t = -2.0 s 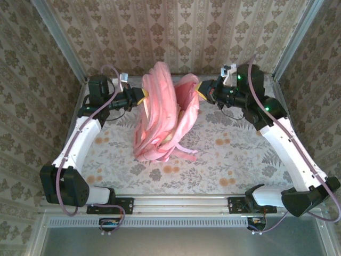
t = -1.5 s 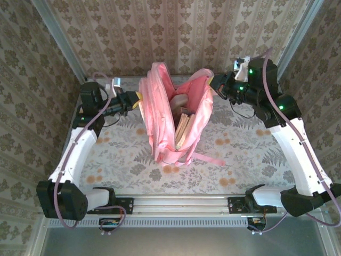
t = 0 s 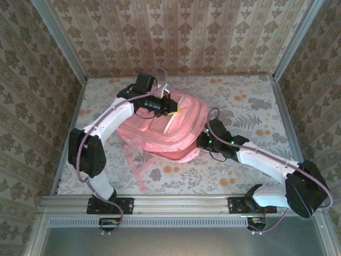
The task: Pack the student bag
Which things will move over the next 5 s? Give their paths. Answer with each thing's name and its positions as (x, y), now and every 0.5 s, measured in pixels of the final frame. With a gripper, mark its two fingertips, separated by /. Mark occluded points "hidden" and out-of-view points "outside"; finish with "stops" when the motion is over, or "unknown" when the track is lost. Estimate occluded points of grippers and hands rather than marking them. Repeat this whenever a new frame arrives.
pink backpack: (163, 125) (162, 126) (161, 126) (161, 127) (162, 127) (171, 126) stops
robot's left gripper: (180, 111)/(180, 111) (177, 117)/(177, 117) (169, 135)/(174, 134) (110, 144)/(122, 130) (123, 130)/(133, 117) (158, 97)/(169, 89) (136, 103)/(149, 95) (149, 138)/(166, 138) (143, 155)/(159, 155) (144, 155)/(159, 155) (146, 153)/(161, 153)
robot's right gripper: (198, 141)/(198, 141) (195, 143)/(206, 146) (205, 121)/(219, 128) (190, 120)/(201, 127) (190, 128)/(201, 135) (177, 149)/(188, 153) (192, 139)/(206, 141) (208, 141)/(217, 144) (203, 146)/(209, 149) (204, 147)/(208, 150) (202, 147)/(203, 148)

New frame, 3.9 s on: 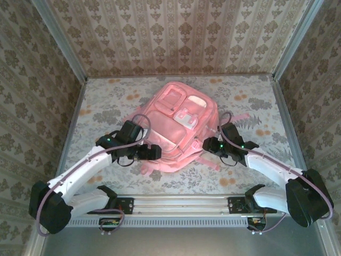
pink backpack: (173, 126) (173, 126) (173, 126) (172, 126) (169, 126) (168, 126) (168, 126) (166, 126) (170, 122) (185, 109) (185, 109)
robot's left gripper: (143, 154)/(159, 154) (144, 155)/(159, 156) (146, 152)/(161, 153) (145, 153)/(160, 152) (149, 152)/(162, 151) (141, 147)/(154, 145) (129, 150)/(142, 145) (123, 150)/(136, 145) (134, 149)/(145, 147) (152, 151)/(164, 151) (166, 147)/(175, 148)
robot's right gripper: (204, 145)/(210, 148) (204, 146)/(208, 148) (203, 146)/(205, 149) (192, 153)/(192, 153) (170, 157)/(174, 159) (193, 123)/(204, 125) (162, 126)/(172, 123) (147, 137)/(152, 135) (148, 130)/(148, 130) (158, 107)/(165, 111) (196, 110)/(204, 114)

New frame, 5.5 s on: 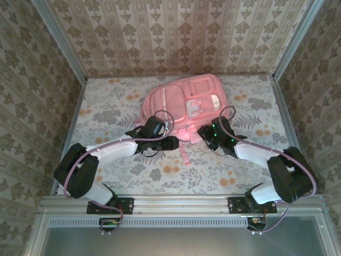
robot's left gripper: (170, 145)/(178, 145) (175, 138)/(184, 139) (182, 140)/(188, 141) (185, 139)/(191, 141) (186, 140)/(188, 140) (184, 140)/(189, 140) (187, 138)/(192, 137) (187, 138)/(189, 138) (176, 139)/(179, 139) (180, 137)/(184, 140) (179, 139)/(181, 144)
robot's right gripper: (199, 132)/(203, 138) (201, 133)/(201, 134) (200, 133)/(200, 133) (200, 133)/(200, 133) (200, 133)/(200, 134) (200, 134)/(200, 134) (199, 132)/(199, 133) (199, 132)/(199, 132) (199, 134)/(199, 134) (199, 131)/(199, 131) (199, 127)/(199, 127)

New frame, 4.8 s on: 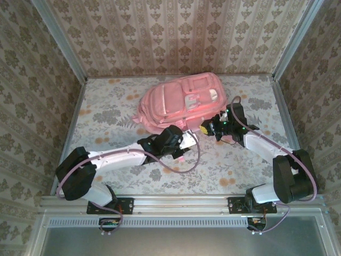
robot's left gripper: (185, 138)/(188, 145) (178, 137)/(179, 142) (183, 131)/(184, 136) (182, 132)/(182, 136) (183, 131)/(184, 133) (184, 131)/(184, 134) (184, 132)/(185, 136) (185, 131)/(186, 134) (184, 132)/(184, 132) (174, 135)/(174, 135) (187, 137)/(189, 142)
robot's right gripper: (199, 127)/(199, 127) (199, 128)/(199, 128) (198, 129)/(198, 129) (198, 129)/(198, 129) (198, 129)/(198, 129) (198, 129)/(198, 130) (196, 129)/(197, 129) (196, 129)/(197, 129) (199, 131)/(199, 131) (206, 131)/(206, 131) (206, 130)/(206, 130)

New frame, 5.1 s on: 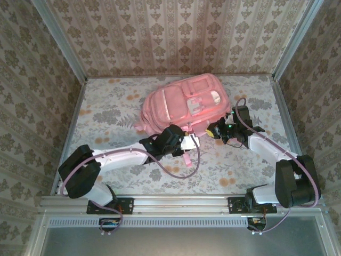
pink backpack: (185, 106) (185, 105) (185, 106) (185, 106) (187, 107) (190, 107) (190, 107) (190, 108) (194, 108) (198, 108) (200, 108)
robot's left gripper: (187, 136)/(189, 144) (187, 135)/(189, 144) (189, 133)/(190, 135) (187, 135)/(187, 135) (183, 137)/(183, 137) (182, 139)/(182, 139) (183, 140)/(183, 140) (183, 141)/(183, 141) (185, 142)/(185, 142) stops
robot's right gripper: (206, 130)/(206, 130) (205, 128)/(205, 128) (204, 128)/(205, 128) (206, 131)/(206, 131) (212, 131)/(212, 132) (215, 124)/(220, 133) (198, 134)/(202, 143) (193, 137)/(194, 138) (210, 136)/(211, 137) (215, 131)/(218, 138) (221, 138)/(225, 145)

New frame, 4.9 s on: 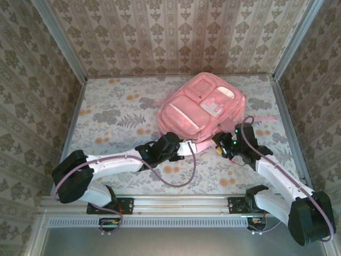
pink backpack: (200, 108) (199, 109) (170, 110) (166, 111) (165, 111) (165, 112) (165, 112) (166, 112) (166, 113) stops
robot's left gripper: (184, 143)/(184, 143) (186, 145)/(186, 145) (188, 145)/(188, 145) (188, 145)/(188, 145) (188, 145)/(188, 145) (186, 146)/(186, 146) (179, 148)/(180, 148) (172, 149)/(172, 149) (177, 151)/(177, 151) (186, 154)/(186, 154) (182, 157)/(182, 157)
robot's right gripper: (212, 139)/(216, 147) (233, 114)/(239, 119) (201, 101)/(209, 106) (199, 134)/(204, 140) (191, 134)/(195, 138) (190, 139)/(190, 139) (191, 138)/(191, 138) (191, 138)/(191, 138) (192, 138)/(192, 138) (197, 138)/(197, 138) (200, 139)/(200, 139)

